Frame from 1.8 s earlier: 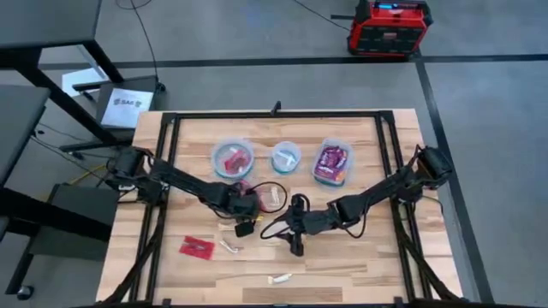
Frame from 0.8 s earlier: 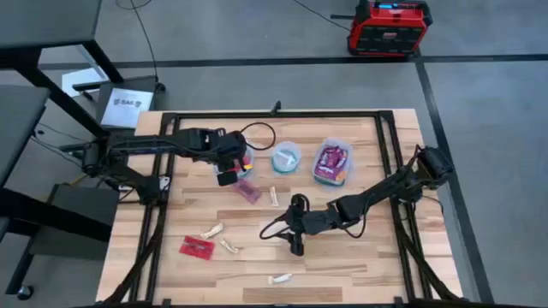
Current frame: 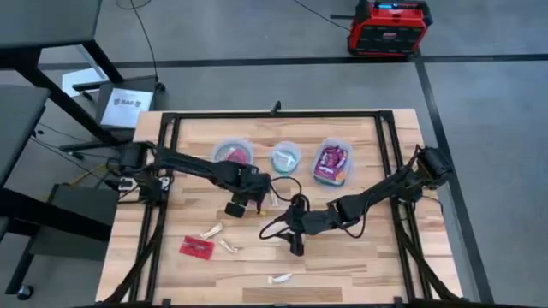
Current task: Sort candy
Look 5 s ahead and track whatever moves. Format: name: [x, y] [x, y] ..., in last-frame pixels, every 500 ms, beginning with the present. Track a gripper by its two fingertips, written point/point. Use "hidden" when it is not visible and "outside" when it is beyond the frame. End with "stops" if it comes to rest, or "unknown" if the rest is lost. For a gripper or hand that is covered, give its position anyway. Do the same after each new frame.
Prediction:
dark pink candy packet: [247, 191] [250, 193] hidden hidden [238, 160] [236, 160] stops
white wrapped candy: [274, 196] [274, 196] [274, 196] [274, 196] [274, 196] hidden hidden hidden hidden hidden [284, 158]
left gripper: [265, 214]/[262, 194] [268, 212]/[266, 205] [265, 203]/[264, 198] [255, 178]/[253, 173] [244, 153]/[241, 149] [236, 159]/[234, 151] [228, 164]/[226, 154] stops
right gripper: [274, 235]/[275, 220] [274, 235]/[275, 220] [274, 235]/[275, 220] [274, 235]/[274, 219] [273, 234]/[273, 219] [271, 220]/[275, 210] [269, 206]/[277, 200] [274, 180]/[280, 176] [279, 157]/[283, 153] [275, 171]/[279, 163] [274, 249]/[276, 237]

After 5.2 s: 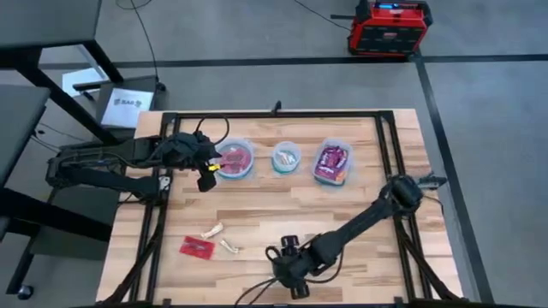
left gripper: [226, 166]/[223, 156] [226, 166]/[223, 156] [224, 167]/[221, 157] [222, 169]/[219, 158] [220, 169]/[217, 158] [214, 164]/[211, 154] [211, 162]/[208, 152] stops
right gripper: [274, 280]/[275, 266] [274, 281]/[273, 274] [277, 226]/[278, 220] [280, 171]/[282, 167] [279, 153]/[285, 148] [251, 206]/[254, 193] [230, 242]/[232, 228] [224, 249]/[228, 238] [230, 231]/[232, 226] [238, 201]/[239, 197] [267, 160]/[269, 157]

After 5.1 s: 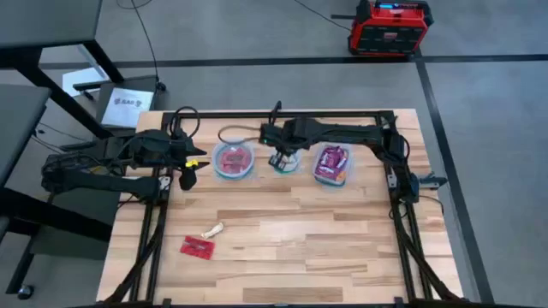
white wrapped candy: [212, 231] [212, 231] [212, 231] [212, 231] [215, 228] [220, 212] hidden hidden hidden [287, 158] [287, 158]
left gripper: [210, 163]/[207, 153] [209, 163]/[206, 153] [211, 162]/[209, 151] [211, 162]/[208, 152] [211, 163]/[208, 152] [210, 163]/[208, 152] [210, 164]/[208, 155] [214, 171]/[212, 162] [217, 178]/[216, 169] [220, 189]/[219, 179] [217, 217]/[215, 203]
right gripper: [274, 151]/[277, 148] [268, 160]/[274, 151] [229, 232]/[230, 216] [215, 233]/[215, 219] [218, 228]/[218, 223] [235, 203]/[235, 199] [275, 168]/[275, 163] [273, 194]/[274, 186] [272, 221]/[273, 208] [271, 242]/[272, 227] [271, 242]/[272, 227]

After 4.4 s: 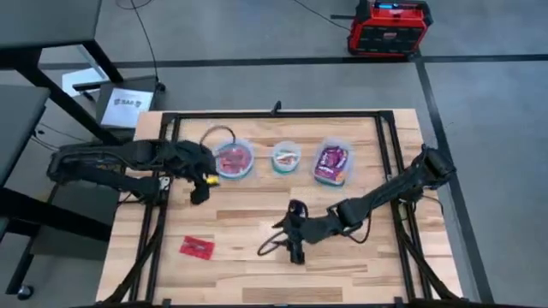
red candy packet: [197, 248] [197, 248] [197, 248] [197, 248] hidden hidden [238, 159] [235, 160] [233, 161] [232, 161] [229, 171]
left gripper: [220, 184]/[219, 175] [218, 211]/[216, 198] [215, 238]/[212, 222] [215, 258]/[212, 240] [222, 245]/[221, 235] [233, 220]/[232, 215] [249, 156]/[246, 149] [244, 144]/[239, 131] [236, 128]/[230, 121] [234, 137]/[228, 133] [234, 149]/[232, 147]

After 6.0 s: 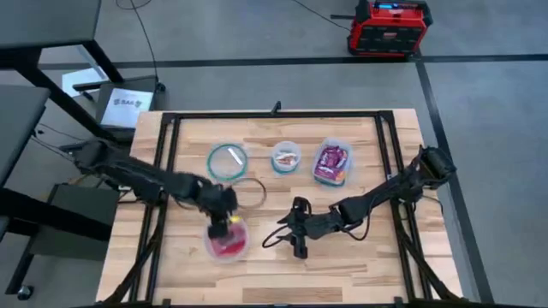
red candy packet: [230, 240] [241, 252] stops
dark pink candy packet: [228, 239] [239, 250] stops
red candy packet: [228, 244] [240, 254] stops
large round clear container: [227, 239] [238, 252] stops
round clear lid with teal seal: [227, 162] [227, 162] [227, 162] [227, 162] [229, 160] [232, 166] [233, 186] [235, 200] [239, 202] [243, 205] [241, 234]
left gripper: [240, 221]/[237, 217] [258, 241]/[256, 235] [247, 216]/[247, 204] [237, 191]/[237, 175] [239, 191]/[239, 178] [238, 196]/[237, 189] [228, 208]/[228, 202] [222, 214]/[223, 209] [222, 211]/[223, 207] [222, 208]/[223, 204] [209, 198]/[208, 192]
right gripper: [277, 238]/[277, 222] [277, 237]/[277, 222] [278, 239]/[278, 223] [278, 238]/[278, 223] [279, 238]/[279, 222] [276, 233]/[276, 218] [268, 219]/[267, 206] [263, 211]/[262, 199] [263, 212]/[263, 201] [264, 212]/[264, 204] [261, 233]/[261, 228]

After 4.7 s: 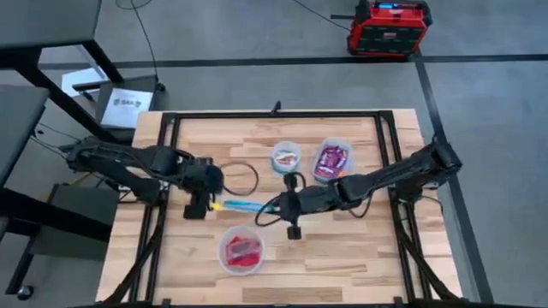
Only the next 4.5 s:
round clear lid with teal seal: [244, 206] [239, 252] [234, 263] [236, 258] [238, 255] [239, 252] [239, 247] [242, 241] [246, 240] [248, 240]
left gripper: [222, 207]/[223, 203] [200, 193]/[198, 184] [198, 202]/[198, 189] [199, 215]/[200, 201] [197, 221]/[198, 206] [198, 222]/[199, 207] [198, 222]/[200, 207] [199, 222]/[201, 207] [218, 244]/[222, 228] [234, 263]/[239, 245]
right gripper: [264, 212]/[265, 204] [259, 247]/[258, 243] [251, 256]/[250, 253] [250, 250]/[249, 247] [251, 247]/[251, 244] [252, 242]/[251, 240] [252, 237]/[251, 235] [254, 228]/[253, 227] [257, 228]/[255, 226] [259, 228]/[257, 225]

